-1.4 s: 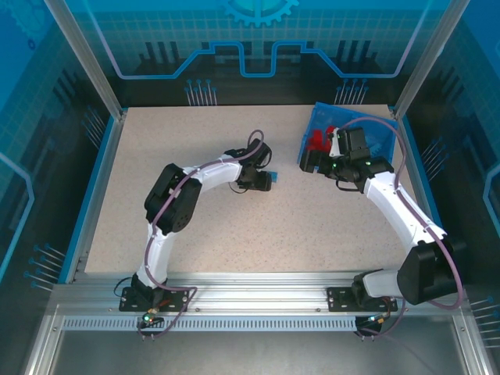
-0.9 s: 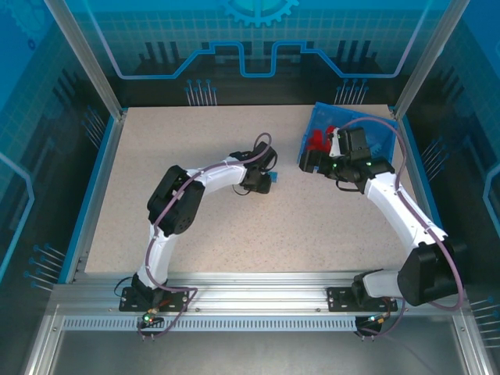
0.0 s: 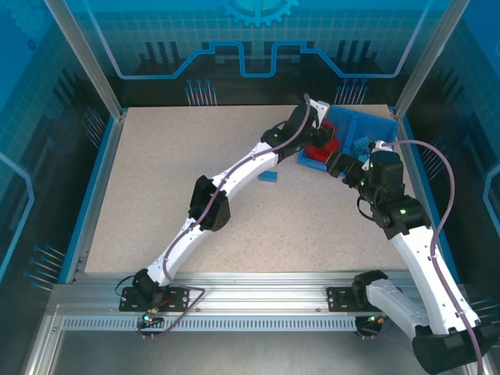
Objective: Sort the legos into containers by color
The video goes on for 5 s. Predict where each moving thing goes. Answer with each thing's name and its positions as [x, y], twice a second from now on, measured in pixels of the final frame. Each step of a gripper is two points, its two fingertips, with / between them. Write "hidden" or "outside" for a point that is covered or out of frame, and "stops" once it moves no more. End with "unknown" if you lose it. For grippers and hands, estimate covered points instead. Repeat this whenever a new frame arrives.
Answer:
blue lego brick: [268, 177] [268, 177] [268, 177] [268, 177] [268, 177] hidden [265, 174] [313, 130] hidden hidden [362, 147]
red lego brick: [328, 129] [331, 145] hidden hidden [331, 145] [331, 145] [331, 145] hidden [331, 145] stops
robot's left gripper: [321, 127]/[329, 130] [317, 121]/[331, 127] [268, 125]/[286, 136] [227, 175]/[241, 207] [227, 205]/[229, 237] [225, 204]/[227, 237] [224, 201]/[227, 233] [221, 193]/[228, 226] [219, 188]/[228, 220] stops
robot's right gripper: [335, 157]/[361, 169] [336, 158]/[362, 170] [317, 159]/[343, 167] [266, 167]/[289, 164] [260, 179]/[276, 167] [263, 185]/[273, 177] [265, 183]/[270, 179] [306, 140]/[313, 140] [325, 132]/[332, 134] [325, 129]/[332, 131] [363, 135]/[369, 138]

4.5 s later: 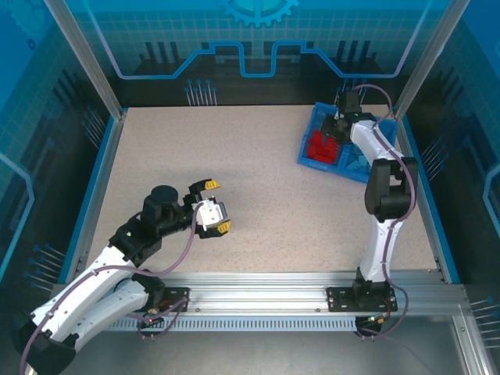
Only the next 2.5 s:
robot's left gripper: [219, 187]/[229, 219] [219, 187]/[229, 219] [195, 164]/[222, 182] [163, 178]/[191, 181] [161, 174]/[187, 174] [163, 174]/[189, 174]
robot's right gripper: [326, 129]/[332, 131] [363, 135]/[369, 139] [357, 143]/[372, 153] [330, 174]/[354, 176] [331, 176]/[358, 176] [327, 175]/[354, 174]

